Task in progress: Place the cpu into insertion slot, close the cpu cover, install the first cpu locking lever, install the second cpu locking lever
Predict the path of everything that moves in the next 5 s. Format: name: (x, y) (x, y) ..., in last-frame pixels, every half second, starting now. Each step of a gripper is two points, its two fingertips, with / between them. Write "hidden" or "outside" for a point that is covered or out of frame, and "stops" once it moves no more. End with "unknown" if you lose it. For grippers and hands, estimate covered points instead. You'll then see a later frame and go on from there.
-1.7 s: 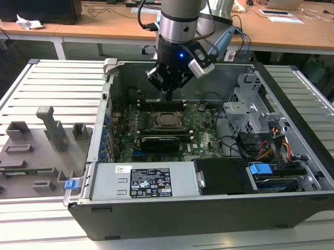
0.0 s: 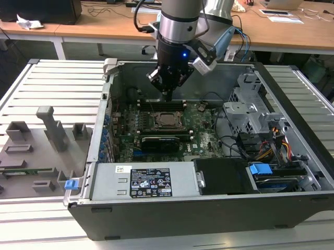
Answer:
gripper: (167, 101)/(167, 101) (167, 101)/(167, 101) (167, 101)/(167, 101) (167, 101)/(167, 101) (167, 101)/(167, 101) (167, 101)/(167, 101) (167, 101)/(167, 101) (167, 101)/(167, 101) (165, 101)/(165, 101) (162, 101)/(162, 101) (160, 101)/(160, 101)

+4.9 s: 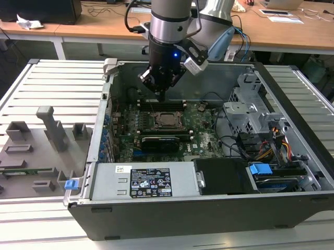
gripper: (160, 101)/(160, 101) (159, 101)/(159, 101) (158, 101)/(158, 101) (157, 101)/(157, 101) (157, 101)/(156, 101) (156, 101)/(155, 101) (153, 101)/(153, 101) (153, 101)/(152, 101) (153, 101)/(153, 101) (152, 102)/(152, 102) (150, 103)/(150, 103)

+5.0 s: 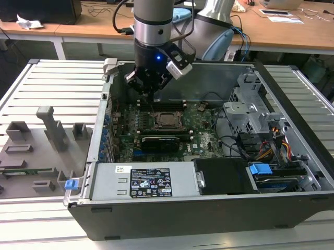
metal CPU locking lever: (150, 104) (150, 104) (150, 104) (150, 104) (150, 104) (150, 104) (150, 104) (150, 104) (151, 104) (153, 104) (157, 105)

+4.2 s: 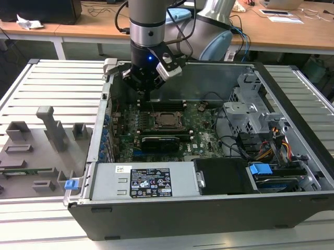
metal CPU locking lever: (151, 104) (155, 105) (158, 105) (162, 106) (165, 107) stops
gripper: (147, 101)/(147, 101) (149, 101)/(149, 101) (153, 101)/(153, 101) (156, 102)/(156, 102) (157, 101)/(157, 101) (157, 101)/(157, 101) (158, 102)/(158, 102) (158, 103)/(158, 103) (158, 103)/(158, 103) (159, 103)/(158, 103) (163, 104)/(163, 104)

